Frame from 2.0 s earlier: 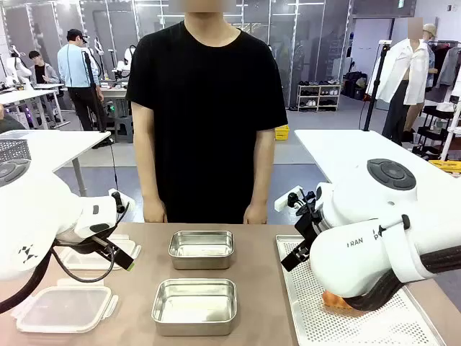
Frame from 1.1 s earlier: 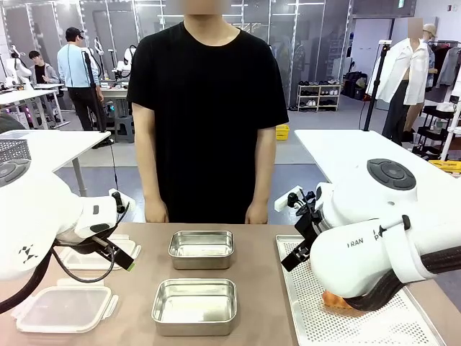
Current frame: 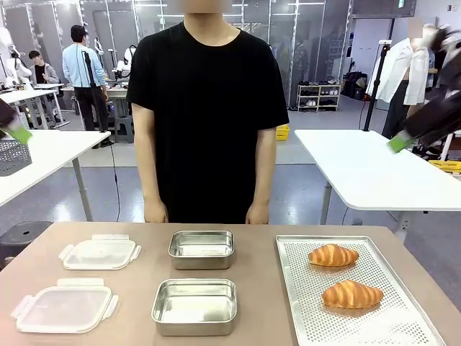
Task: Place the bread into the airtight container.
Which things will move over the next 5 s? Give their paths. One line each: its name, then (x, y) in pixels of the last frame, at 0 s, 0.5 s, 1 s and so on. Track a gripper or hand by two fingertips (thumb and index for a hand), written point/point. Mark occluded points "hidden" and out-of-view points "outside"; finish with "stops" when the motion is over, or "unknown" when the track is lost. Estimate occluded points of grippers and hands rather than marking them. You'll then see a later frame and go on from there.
robot's left gripper: (39, 154)/(17, 151) outside outside outside stops
robot's right gripper: (413, 147)/(384, 152) outside outside outside outside (425, 195)/(437, 217) (368, 239)/(376, 267) (358, 244)/(366, 275) (356, 247)/(365, 278) (347, 260)/(358, 289) (351, 264)/(360, 292)

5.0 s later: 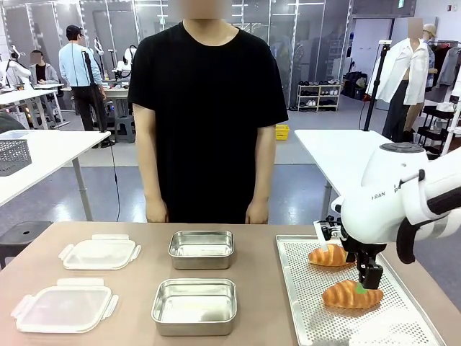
large croissant: (352, 295) (352, 295) (352, 295) (352, 288) (340, 271) (286, 260) (219, 271) (198, 285) (193, 291) (193, 303) (194, 309)
hand on the left: (168, 223)/(162, 230) (167, 223)/(161, 230) (167, 223)/(161, 230) (167, 223)/(161, 230) (166, 223)/(160, 230) (165, 223)/(159, 230) (165, 223)/(160, 230) (167, 223)/(162, 230) (171, 223)/(165, 230) (175, 223)/(170, 230) (180, 222)/(174, 230)
hand on the right: (246, 223)/(252, 230) (246, 223)/(252, 230) (246, 223)/(252, 230) (246, 223)/(252, 230) (245, 223)/(251, 230) (244, 223)/(250, 230) (246, 223)/(251, 230) (249, 223)/(255, 230) (253, 223)/(259, 230) (258, 223)/(264, 230) (263, 223)/(269, 230)
robot's right gripper: (351, 264)/(360, 292) (350, 275)/(359, 302) (347, 286)/(355, 310) (348, 292)/(352, 304) (342, 272)/(346, 283) (280, 261)/(282, 272) (217, 273)/(215, 285) (196, 287)/(193, 299) (197, 285)/(190, 311) (199, 281)/(191, 307) (201, 280)/(193, 306)

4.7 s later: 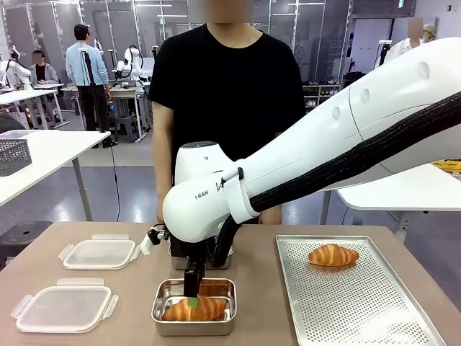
large clear plastic lid: (65, 308) (65, 308) (65, 308) (65, 308) (65, 308) (92, 279) (141, 260) (194, 287) (197, 299) stops
hand on the left: (177, 223)/(171, 230) (182, 222)/(176, 229) (187, 221)/(181, 228) (177, 219)/(172, 225) (122, 246)/(114, 254) (99, 247)/(89, 257) (122, 246)/(112, 258) (157, 287)/(146, 306) (158, 303)/(156, 317) (164, 303)/(158, 325) (187, 278)/(199, 318)
hand on the right: (260, 223)/(266, 230) (265, 223)/(270, 230) (269, 223)/(275, 229) (265, 223)/(271, 230) (250, 222)/(255, 230) (230, 208)/(234, 219) (222, 219)/(228, 232) (230, 281)/(246, 288) (237, 298)/(253, 303) (233, 298)/(251, 312) (209, 280)/(190, 314)
robot's right gripper: (201, 280)/(193, 306) (201, 280)/(193, 306) (201, 280)/(193, 306) (202, 268)/(192, 292) (265, 184)/(250, 203) (377, 131)/(351, 144) (423, 141)/(387, 149) (317, 183)/(300, 194) (381, 159)/(360, 164) outside outside

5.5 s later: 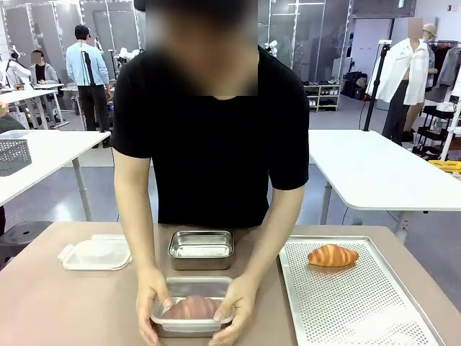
hand on the left: (171, 305)/(158, 345) (155, 280)/(148, 300) (147, 222)/(142, 229) (170, 217)/(164, 222) (181, 217)/(176, 222) (185, 218)/(181, 224) (176, 219)/(171, 225) (163, 220)/(157, 226) (166, 220)/(161, 226) (169, 221)/(164, 226) (170, 221)/(165, 226)
hand on the right: (218, 319)/(212, 344) (257, 266)/(265, 285) (294, 190)/(296, 195) (261, 207)/(265, 213) (266, 220)/(270, 226) (266, 221)/(270, 227) (256, 221)/(261, 227) (246, 221)/(251, 227) stops
robot's right gripper: outside outside outside outside outside outside (423, 190)/(430, 211) (358, 212)/(369, 238) (334, 232)/(343, 257) (330, 232)/(337, 256) (331, 233)/(338, 257)

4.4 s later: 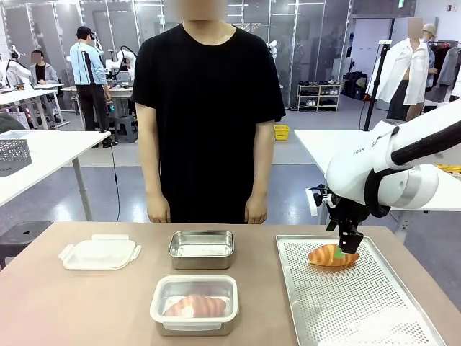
small croissant: (333, 255) (333, 255) (333, 255) (333, 255) (333, 255) (333, 255) (334, 252) (324, 240) (292, 220) (239, 219) (210, 227)
robot's right gripper: (330, 232)/(337, 256) (330, 232)/(338, 257) (334, 233)/(342, 257) (333, 233)/(341, 254) (330, 242)/(338, 261) (329, 253)/(336, 270) (331, 257)/(334, 265) (329, 244)/(331, 251) (294, 224)/(294, 231) (239, 222)/(237, 229) (211, 232)/(207, 239)

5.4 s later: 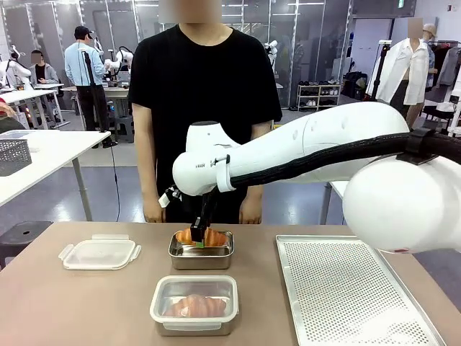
small croissant: (201, 237) (200, 239) (200, 253) stops
small clear plastic lid: (100, 253) (100, 253) (100, 253) (100, 253) (100, 253) (108, 248) (150, 225) (192, 201) (204, 213) (202, 241) (202, 242)
hand on the left: (164, 220)/(159, 226) (163, 220)/(158, 226) (151, 220)/(144, 225) (144, 221)/(132, 229) (137, 223)/(121, 233) (137, 221)/(117, 233) (160, 206)/(144, 218) (184, 191)/(171, 203) (178, 208)/(170, 220) (181, 228)/(176, 243) (197, 221)/(197, 247)
hand on the right: (240, 221)/(245, 227) (239, 221)/(244, 227) (241, 221)/(246, 227) (240, 221)/(245, 227) (240, 221)/(245, 227) (239, 219)/(243, 224) (236, 205)/(236, 212) (232, 191)/(229, 199) (229, 210)/(235, 219) (220, 235)/(223, 248) (207, 223)/(197, 246)
robot's right gripper: (204, 239)/(200, 247) (205, 237)/(198, 251) (207, 232)/(198, 250) (207, 233)/(199, 250) (207, 233)/(199, 250) (215, 218)/(206, 235) (282, 160)/(269, 170) (359, 142)/(338, 148) (415, 117)/(383, 128) (411, 117)/(378, 128) (412, 116)/(379, 127)

